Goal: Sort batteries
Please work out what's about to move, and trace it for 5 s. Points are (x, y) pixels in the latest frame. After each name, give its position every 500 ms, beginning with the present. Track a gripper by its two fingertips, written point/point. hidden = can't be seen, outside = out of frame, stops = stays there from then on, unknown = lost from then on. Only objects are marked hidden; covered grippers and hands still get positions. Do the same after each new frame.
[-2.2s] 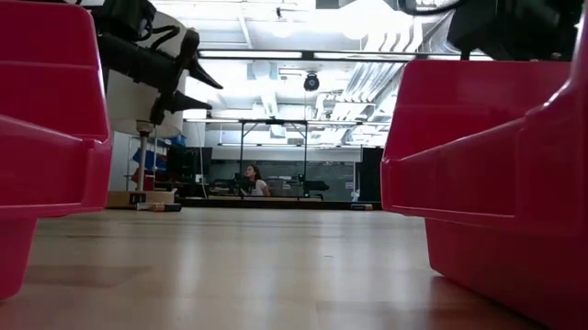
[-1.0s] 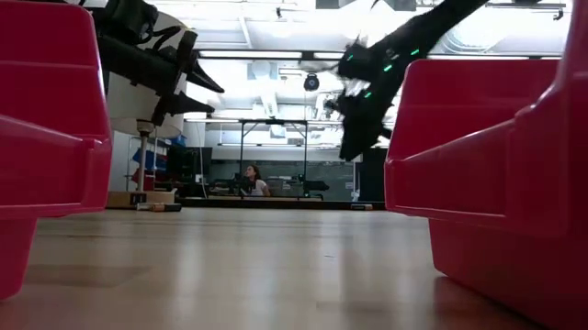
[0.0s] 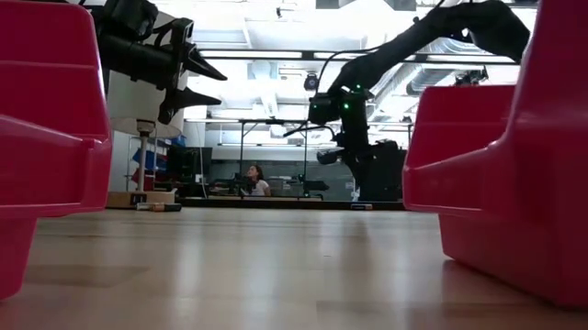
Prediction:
red plastic bin: (514, 170) (516, 168) (515, 165) (512, 159) stops
black and copper battery: (361, 207) (361, 207) (363, 207) (367, 208) (376, 209) (393, 211) (413, 213) (426, 215) (428, 215) hidden hidden
robot's left gripper: (222, 102)/(227, 82) (221, 103)/(227, 83) (220, 104)/(227, 85) (219, 106)/(226, 88) (218, 107)/(226, 90) (218, 107)/(226, 90) (218, 106)/(226, 90) (217, 107)/(225, 91) (222, 90)/(229, 72) (224, 89)/(230, 71) (231, 81)/(235, 62)
robot's right gripper: (359, 184)/(359, 184) (349, 164)/(349, 164) (373, 175)/(373, 175) (363, 200)/(363, 200) (362, 203)/(362, 203) (386, 173)/(386, 173) (416, 197)/(413, 196) (432, 223)/(422, 221) (422, 194)/(421, 194) (542, 27)/(536, 36) outside

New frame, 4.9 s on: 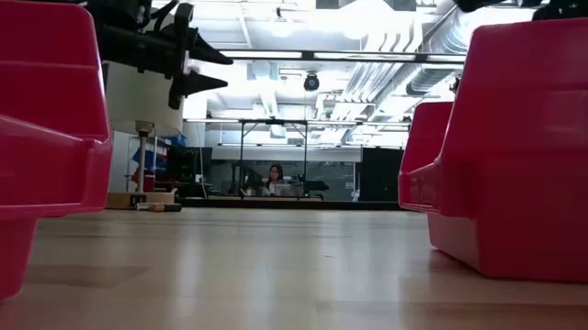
black and copper battery: (167, 208) (167, 208) (168, 208) (214, 157) (259, 106) hidden hidden hidden hidden hidden hidden
robot's left gripper: (229, 83)/(233, 64) (180, 146)/(191, 144) (161, 201)/(171, 207) (173, 216)/(174, 217) (221, 158)/(221, 157) (358, 41)/(357, 38) (483, 43)/(495, 24) (265, 130)/(272, 128) (177, 178)/(185, 180) (176, 194)/(176, 199) (172, 177)/(171, 184)
robot's right gripper: outside (500, 62)/(474, 95) (445, 71)/(433, 97) (440, 67)/(429, 94) (439, 26)/(433, 53) (421, 6)/(425, 25) (397, 0)/(406, 24) (401, 7)/(407, 27) (384, 20)/(394, 36) (371, 15)/(384, 34) (371, 14)/(384, 33)

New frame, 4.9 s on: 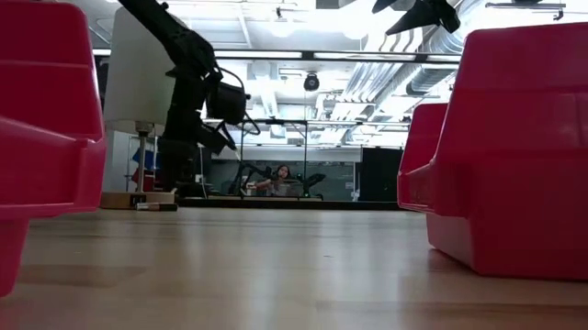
red plastic bin: (38, 142) (38, 142) (38, 142) (39, 142) (44, 144) (49, 147) (53, 149) (62, 154) (69, 158) stops
black and copper battery: (164, 207) (164, 207) (164, 207) (164, 207) (164, 207) (164, 207) (164, 207) (164, 207) (166, 207) (171, 207) (176, 205)
robot's left gripper: (169, 185)/(168, 191) (158, 192)/(154, 197) (173, 197)/(172, 202) (168, 197)/(169, 203) (171, 196)/(171, 203) (178, 188)/(179, 195) (175, 199)/(177, 205) (172, 199)/(171, 205) (180, 193)/(180, 199) (163, 197)/(169, 202) (182, 201)/(191, 205)
robot's right gripper: (371, 14)/(384, 33) (372, 16)/(385, 34) (372, 15)/(385, 34) (371, 18)/(384, 37) (358, 31)/(371, 49) stops

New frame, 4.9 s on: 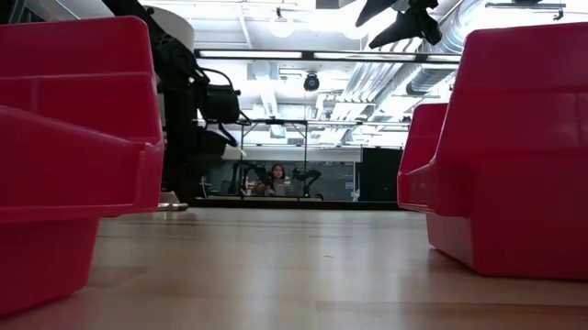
black and copper battery: (175, 207) (182, 197) (210, 164) (312, 61) (373, 57) hidden hidden hidden hidden hidden hidden
silver battery: (163, 206) (161, 206) (159, 206) (161, 207) (165, 207) (170, 207) (168, 207) (162, 207) (155, 207) (150, 206) (150, 206)
robot's left gripper: (183, 198)/(192, 201) (180, 214)/(187, 217) (225, 176)/(226, 175) outside outside (267, 117)/(276, 109) (163, 192)/(177, 193) (164, 217)/(174, 217) (135, 133)/(134, 131) outside outside
robot's right gripper: (355, 28)/(368, 47) (357, 31)/(370, 49) (363, 24)/(374, 45) (364, 10)/(377, 30) outside/(372, 19) outside/(373, 19) (364, 10)/(377, 30) (364, 16)/(378, 34) (365, 17)/(376, 33) (376, 33)/(386, 45) (376, 35)/(386, 47)

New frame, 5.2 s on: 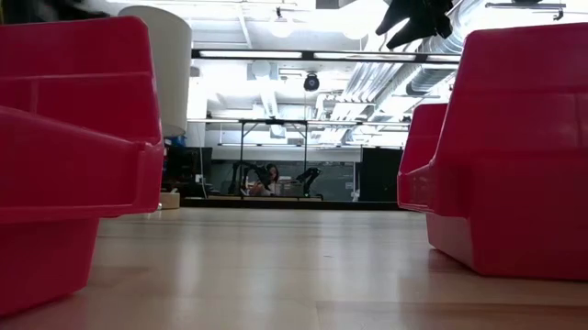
silver battery: (150, 206) (150, 206) (170, 196) (190, 186) (187, 157) hidden hidden hidden hidden hidden hidden
robot's left gripper: (45, 62)/outside (152, 173)/(168, 174) (148, 202)/(165, 207) (172, 215)/(175, 215) (97, 94)/(91, 90) outside outside (151, 71)/(151, 71) (141, 117)/(141, 117) stops
robot's right gripper: (376, 35)/(386, 47) (376, 36)/(387, 49) (376, 36)/(388, 49) (377, 37)/(388, 50) (381, 42)/(392, 54) (381, 42)/(391, 54) (381, 41)/(390, 53) (407, 44)/(408, 46) (445, 15)/(445, 15) (459, 58)/(459, 58) (462, 89)/(462, 89)

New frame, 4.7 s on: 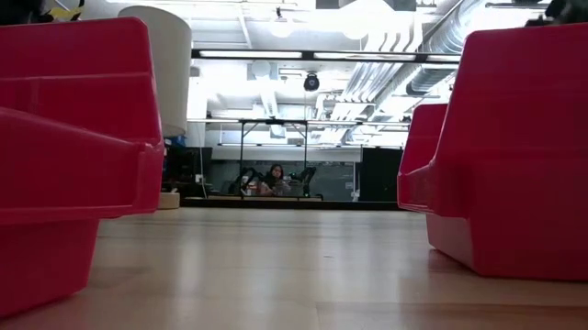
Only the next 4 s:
robot's right gripper: (462, 73)/(462, 73) (462, 90)/(462, 90) stops

